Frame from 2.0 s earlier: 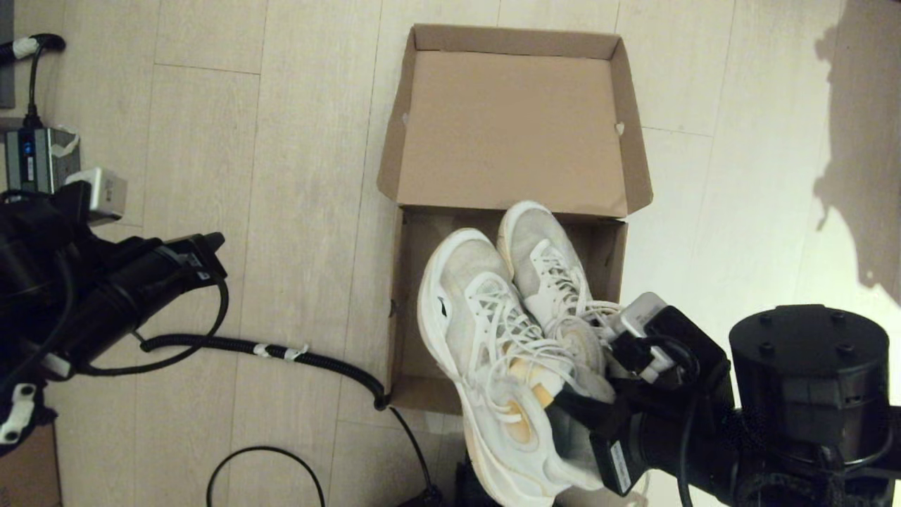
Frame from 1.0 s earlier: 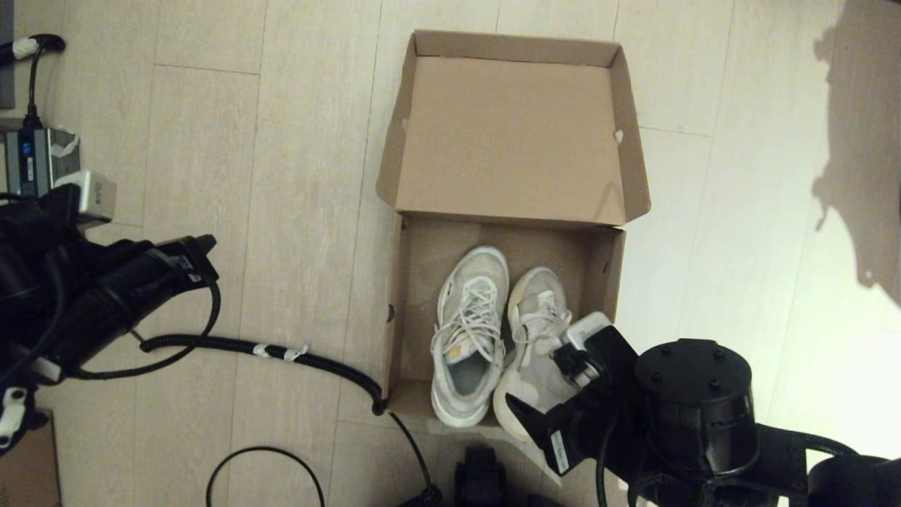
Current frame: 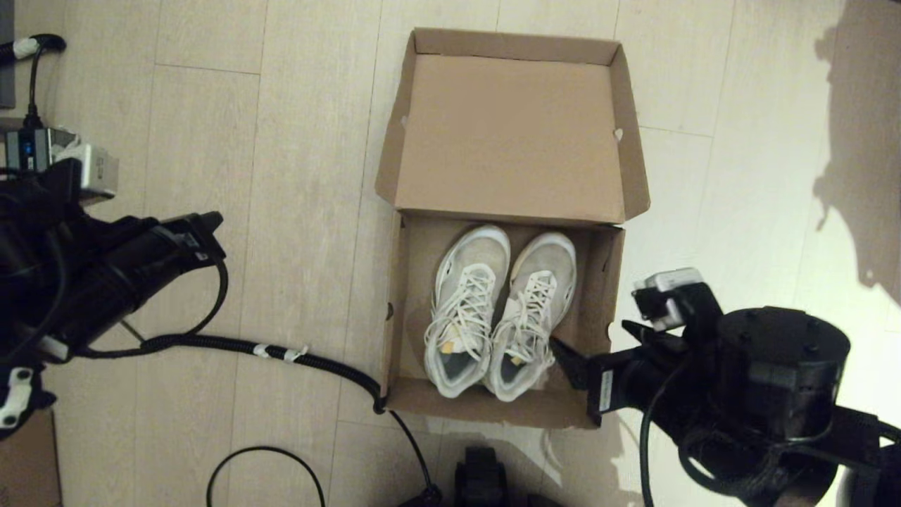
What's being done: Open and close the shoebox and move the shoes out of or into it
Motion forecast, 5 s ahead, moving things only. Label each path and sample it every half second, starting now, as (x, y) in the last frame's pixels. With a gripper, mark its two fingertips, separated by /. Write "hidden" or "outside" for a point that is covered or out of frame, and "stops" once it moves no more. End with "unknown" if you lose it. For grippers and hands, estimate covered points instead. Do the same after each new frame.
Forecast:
brown cardboard shoebox with hinged lid: (508, 227) (508, 227) (508, 227) (508, 227) (508, 227) (510, 225) (514, 219) (519, 206) (524, 193) (530, 182) (536, 174)
robot's left gripper: (209, 225)/(212, 225) (275, 183)/(277, 182) (310, 151)/(311, 150) (347, 140)/(347, 138) (374, 146)/(375, 145) (389, 155)/(389, 153) (404, 149)/(404, 148) (403, 134)/(403, 132) (400, 107)/(400, 105) (404, 73)/(404, 71) (404, 16)/(404, 13)
robot's right gripper: (549, 345)/(622, 328) (691, 252)/(741, 257) (690, 226)/(692, 227) (701, 155)/(701, 156) (666, 175)/(666, 176) (635, 168)/(635, 169) (605, 174)/(605, 175) (610, 144)/(610, 146) (622, 111)/(621, 113) (642, 86)/(641, 88) (669, 60)/(668, 63)

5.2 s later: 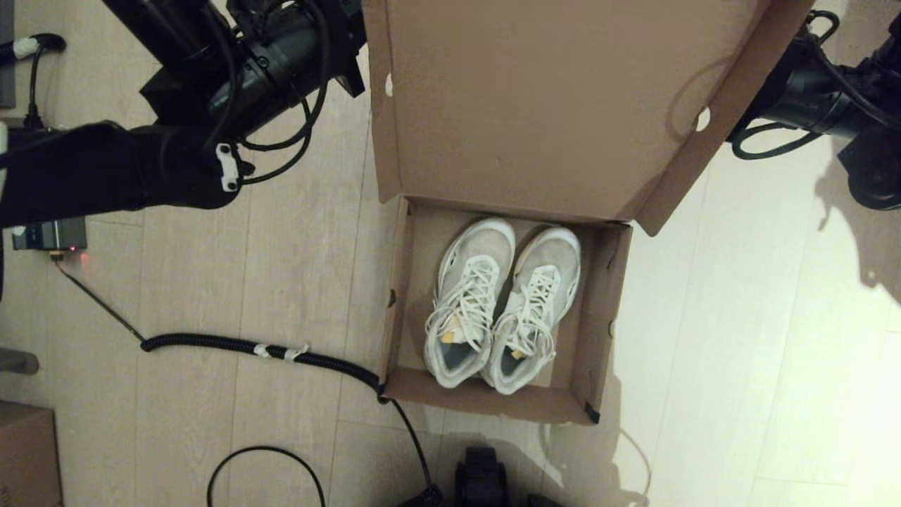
brown cardboard shoebox with hinged lid: (538, 170) (548, 179) (555, 201) (548, 239) (541, 277) (536, 300) (519, 317) (503, 314) stops
robot's left gripper: (400, 6)/(400, 3) outside outside (343, 19)/(341, 13) (286, 86)/(283, 80) (278, 49)/(274, 42) (313, 49)/(310, 43) (285, 214)/(284, 212) (193, 384)/(195, 385) outside outside
robot's right gripper: (676, 61)/(674, 64) (707, 43)/(705, 47) (736, 54)/(733, 59) (815, 95)/(810, 101) (859, 176)/(853, 182) (846, 272)/(841, 277) outside (791, 268)/(788, 270) (806, 363)/(808, 362) outside outside

